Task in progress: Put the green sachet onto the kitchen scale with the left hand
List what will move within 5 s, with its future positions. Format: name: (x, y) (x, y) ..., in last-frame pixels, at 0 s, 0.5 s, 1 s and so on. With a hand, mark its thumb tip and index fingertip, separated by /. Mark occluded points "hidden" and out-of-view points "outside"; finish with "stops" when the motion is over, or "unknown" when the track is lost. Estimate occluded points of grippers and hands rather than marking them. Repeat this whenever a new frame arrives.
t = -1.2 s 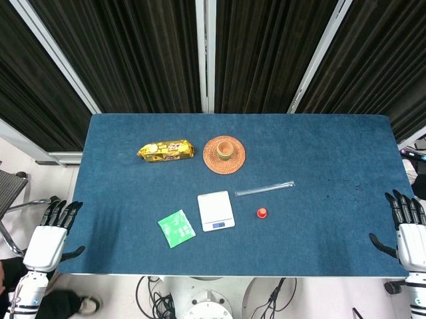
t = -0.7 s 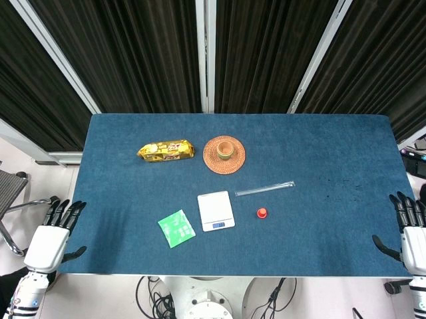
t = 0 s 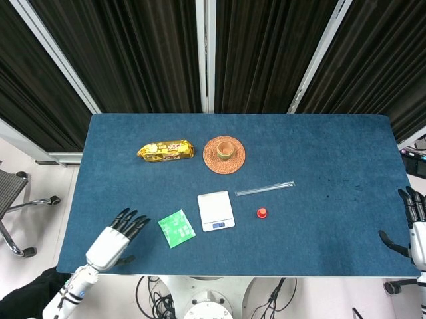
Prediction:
green sachet: (176, 229) (176, 229) (177, 229) (178, 223) (176, 218) (175, 216) (179, 210) (196, 204) (214, 206) (218, 210) (216, 210)
left robot hand: (134, 257)/(150, 219) (153, 253)/(170, 219) (166, 248)/(181, 218) (171, 240)/(183, 217) (170, 234)/(177, 220) (168, 230)/(172, 221) (171, 224)/(173, 216) (188, 218)/(191, 210) (205, 219)/(210, 211) (210, 224)/(220, 209) (201, 224)/(220, 197)
right robot hand: (379, 231)/(399, 189) (377, 232)/(395, 190) (378, 233)/(396, 191) (380, 234)/(398, 192) (379, 234)/(397, 193) (378, 234)/(396, 193) (379, 234)/(397, 193) (382, 234)/(401, 193) (388, 234)/(409, 193) (390, 233)/(412, 192) (392, 233)/(414, 193)

